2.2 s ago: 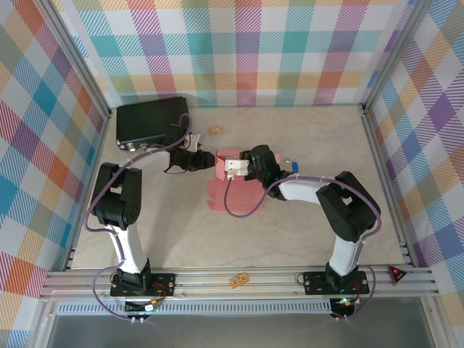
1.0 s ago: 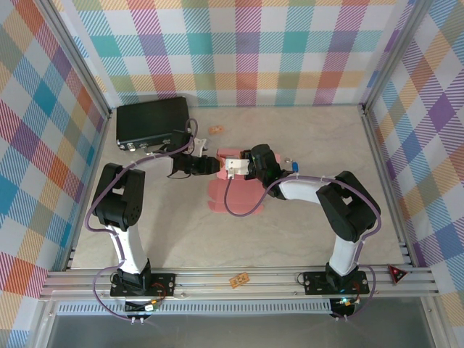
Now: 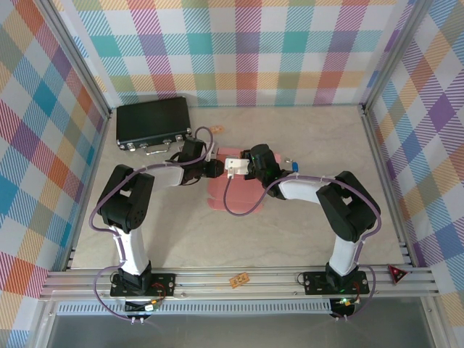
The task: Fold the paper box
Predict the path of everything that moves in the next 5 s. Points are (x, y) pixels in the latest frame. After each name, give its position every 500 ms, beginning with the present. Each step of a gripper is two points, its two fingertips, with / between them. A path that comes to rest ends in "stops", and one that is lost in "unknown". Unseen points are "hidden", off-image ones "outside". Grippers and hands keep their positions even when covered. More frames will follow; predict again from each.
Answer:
pink paper box: (238, 178) (237, 178) (234, 181) (230, 187) (228, 189) (225, 188) stops
robot's left gripper: (218, 168)/(223, 168) (218, 166)/(220, 167) (218, 168)/(218, 169) (209, 172)/(209, 172) (208, 173)/(208, 173) (207, 172)/(207, 172) (207, 173)/(207, 173) stops
robot's right gripper: (241, 156)/(241, 156) (240, 157)/(240, 156) (236, 165)/(239, 150) (254, 151)/(266, 137) (276, 163)/(285, 157) (264, 175)/(270, 168) (253, 177)/(258, 169) (245, 177)/(250, 170) (243, 178)/(248, 172) (243, 180)/(247, 175) (239, 176)/(245, 170)

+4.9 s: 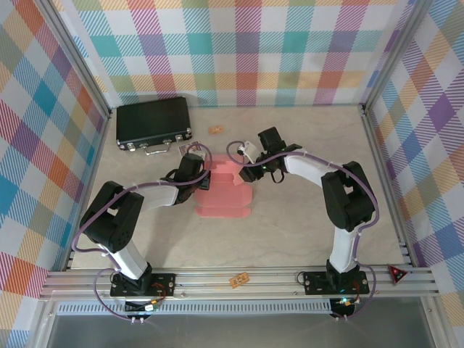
pink paper box: (224, 186) (225, 185) (226, 185) (228, 183) (228, 182) (229, 181) (228, 183) (226, 184) (226, 184) (227, 176) (230, 167)
robot's right gripper: (240, 176)/(246, 169) (237, 175)/(244, 170) (238, 170)/(243, 167) (242, 167)/(244, 166) (242, 165)/(243, 164) (242, 164)/(243, 164) (240, 169)/(245, 167) (234, 171)/(246, 166) (237, 180)/(253, 172) (246, 175)/(267, 168) (265, 176)/(285, 175)

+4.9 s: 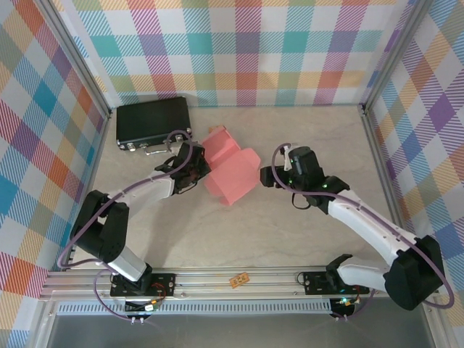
pink paper box: (228, 166) (234, 170) (240, 182) (241, 183) (242, 183) (244, 182) (243, 177) (243, 174) stops
robot's left gripper: (202, 168)/(202, 168) (205, 181)/(205, 181) (220, 203)/(220, 202) (226, 204)/(226, 204) (229, 209)/(230, 201) (220, 213)/(227, 189) (187, 195)/(209, 181) (179, 168)/(194, 163) (196, 161)/(200, 160) (204, 180)/(205, 179) (210, 184)/(212, 184)
robot's right gripper: (264, 172)/(284, 170) (264, 184)/(282, 184) (262, 186)/(277, 189) (263, 183)/(272, 186) (265, 183)/(267, 183) (267, 175)/(269, 176) (265, 164)/(267, 164) (260, 155)/(262, 154) (253, 153)/(255, 152) (245, 156)/(247, 153) (244, 151)/(252, 139)

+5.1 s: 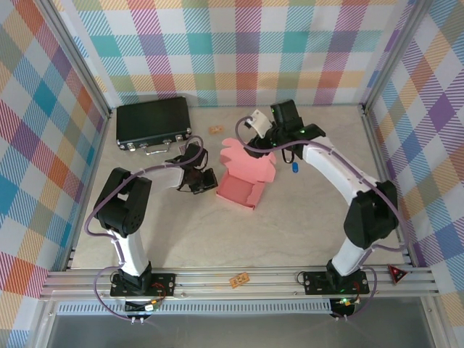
robot's left gripper: (213, 187)/(215, 186) (219, 198)/(221, 198) (216, 191)/(218, 190) (217, 190)/(219, 189) (220, 191)/(221, 191) (221, 192)/(222, 192) (222, 193)/(223, 192) stops
robot's right gripper: (248, 146)/(258, 133) (273, 162)/(290, 159) (269, 185)/(280, 188) (265, 183)/(274, 187) (265, 185)/(271, 187) (264, 185)/(268, 186) (265, 186)/(268, 186) (267, 185)/(268, 185) (268, 184)/(270, 184) (267, 187)/(271, 187) (266, 188)/(273, 187)

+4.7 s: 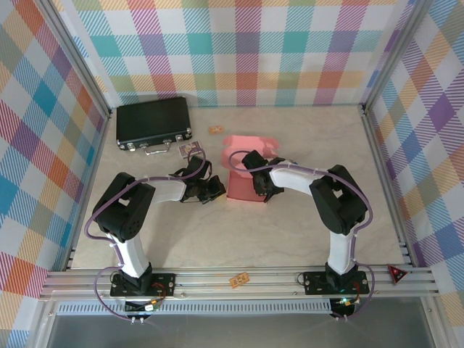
robot's left gripper: (224, 193)/(224, 192) (228, 191)/(229, 191) (228, 197)/(228, 197) (228, 197)/(228, 197) (228, 197)/(228, 197) (228, 197)/(228, 197) (228, 197)/(228, 197) (228, 197)/(228, 197) (222, 196)/(224, 195) (201, 189)/(206, 188) (187, 190)/(193, 189)
robot's right gripper: (266, 189)/(272, 188) (267, 189)/(272, 188) (263, 189)/(269, 187) (264, 189)/(271, 187) (265, 191)/(272, 189) (268, 193)/(275, 191) (271, 193)/(273, 193) (270, 196)/(275, 194) (268, 184)/(278, 183) (294, 172)/(302, 172) (294, 161)/(300, 160)

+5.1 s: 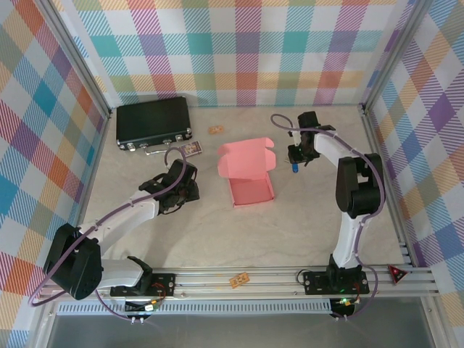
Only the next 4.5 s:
key with blue tag: (293, 165) (293, 165) (293, 165) hidden hidden (264, 181) (258, 184) (250, 188) stops
robot's left gripper: (187, 191)/(193, 189) (186, 191)/(192, 190) (186, 191)/(192, 190) (187, 192)/(193, 191) (187, 192)/(193, 191) (189, 194)/(195, 193) (190, 195)/(196, 194) (191, 193)/(198, 192) (201, 170)/(212, 170) (204, 157)/(220, 160)
robot's right gripper: (293, 160)/(299, 159) (291, 161)/(297, 159) (292, 163)/(296, 162) (296, 163)/(296, 163) (299, 155)/(300, 155) (271, 172)/(272, 172) (253, 188)/(254, 188) (250, 192)/(257, 190) (270, 168)/(279, 166) (277, 156)/(287, 150)

